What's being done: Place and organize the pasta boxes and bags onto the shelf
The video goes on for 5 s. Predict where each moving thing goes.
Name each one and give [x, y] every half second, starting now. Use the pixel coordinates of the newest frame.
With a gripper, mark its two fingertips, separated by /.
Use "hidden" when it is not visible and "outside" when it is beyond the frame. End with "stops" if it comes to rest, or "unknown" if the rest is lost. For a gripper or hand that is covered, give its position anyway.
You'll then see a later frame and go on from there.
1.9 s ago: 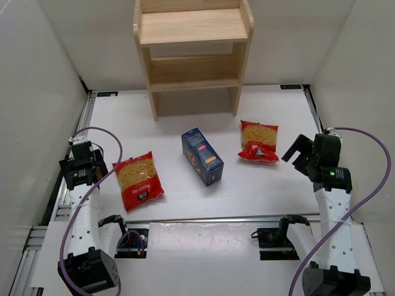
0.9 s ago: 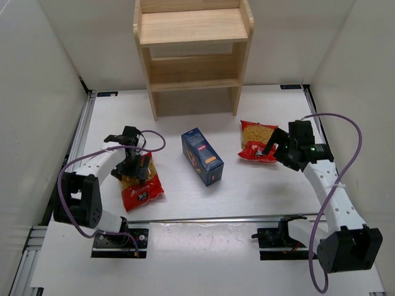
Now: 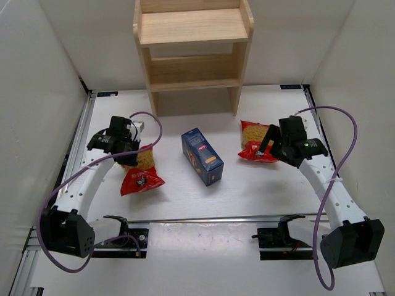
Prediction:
red pasta bag: [139, 170] [141, 137] [146, 82] [154, 41] [165, 29] [170, 33] stops
robot's left gripper: [135, 164]/[136, 164] [132, 120]/[133, 120] [142, 52]/[143, 53] [150, 9]/[151, 9] outside outside [152, 3]/[176, 8] [170, 32]/[180, 34] [173, 27]/[173, 27] [168, 21]/[168, 21] [169, 21]/[169, 21]
robot's right gripper: [262, 149]/[283, 159] [262, 150]/[283, 159] [259, 152]/[280, 160] [259, 155]/[280, 162] [254, 155]/[275, 161] [250, 128]/[270, 133] [247, 132]/[266, 137] [248, 137]/[267, 142] [249, 137]/[268, 142] [232, 130]/[251, 130] [199, 63]/[213, 66]

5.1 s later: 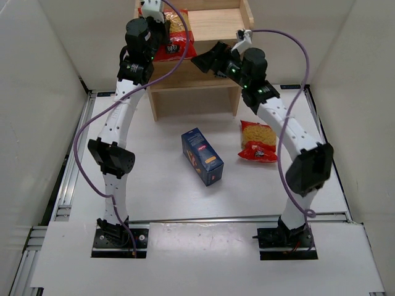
red pasta bag: [169, 35] [168, 34] [166, 31] [166, 29] stops
red pasta bag: [259, 142] [259, 142] [259, 142] [259, 142] [259, 142] [259, 142] [259, 142] [259, 142] [260, 144] [265, 147] [266, 121]
robot's left gripper: [169, 22]/[169, 22] [166, 21]/[169, 22] [153, 42]/[173, 47] [164, 61]/[185, 66] [162, 46]/[182, 48] [156, 45]/[177, 47] [148, 61]/[171, 63] [118, 81]/[143, 83] [115, 118]/[138, 120] stops
robot's right gripper: [193, 59]/[206, 63] [181, 50]/[184, 51] [180, 44]/[180, 44] [177, 39]/[178, 40] [180, 29]/[183, 34] [183, 37]/[194, 50] [222, 55]/[243, 60] [247, 128]/[267, 130] [249, 146]/[264, 146] [261, 150]/[262, 150] [269, 126]/[270, 126]

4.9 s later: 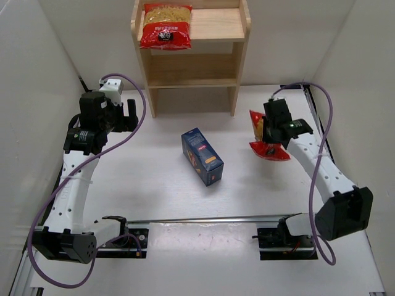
red pasta bag: [268, 136] [252, 54] [226, 10] [218, 12] [211, 12] stops
blue pasta box: [202, 157] [202, 157] [202, 157] [202, 157] [202, 157] [202, 157] [202, 156] [202, 155] [204, 155] [204, 155] [193, 131]
robot's left gripper: [115, 118]/[137, 119] [114, 117]/[137, 119] [116, 124]/[138, 125] [116, 125]/[138, 126] [117, 130]/[138, 131] [114, 132]/[136, 133] [106, 137]/[128, 137] [107, 145]/[129, 144] [107, 146]/[129, 145] [107, 148]/[130, 148] [105, 150]/[128, 149]
robot's right gripper: [268, 138]/[269, 138] [282, 43]/[284, 43] [225, 1]/[226, 1] [222, 8]/[225, 8] [201, 11]/[224, 11] [217, 60]/[245, 45] [193, 158]/[208, 145] [194, 154]/[210, 140] [197, 160]/[212, 146] [201, 155]/[207, 153] [196, 133]/[202, 138]

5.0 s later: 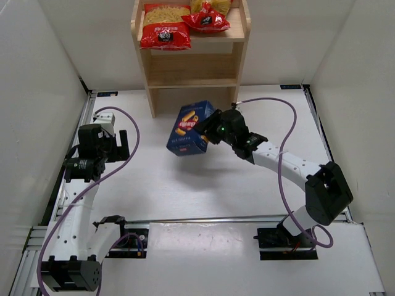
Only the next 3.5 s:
blue pasta box: [191, 129] [179, 88] [185, 68] [191, 61] [191, 62] stops
robot's left gripper: [105, 150]/[127, 150] [104, 157]/[126, 155] [104, 161]/[126, 159] [103, 162]/[125, 160] [103, 163]/[125, 161] [102, 163]/[123, 161] [101, 163]/[122, 160] [97, 163]/[119, 159]
robot's right gripper: [195, 125]/[200, 131] [185, 87]/[187, 94] [185, 68]/[186, 74] [199, 56]/[198, 62] [199, 53]/[197, 67] [186, 64]/[184, 81] [205, 83]/[212, 100] [267, 124]/[287, 135]

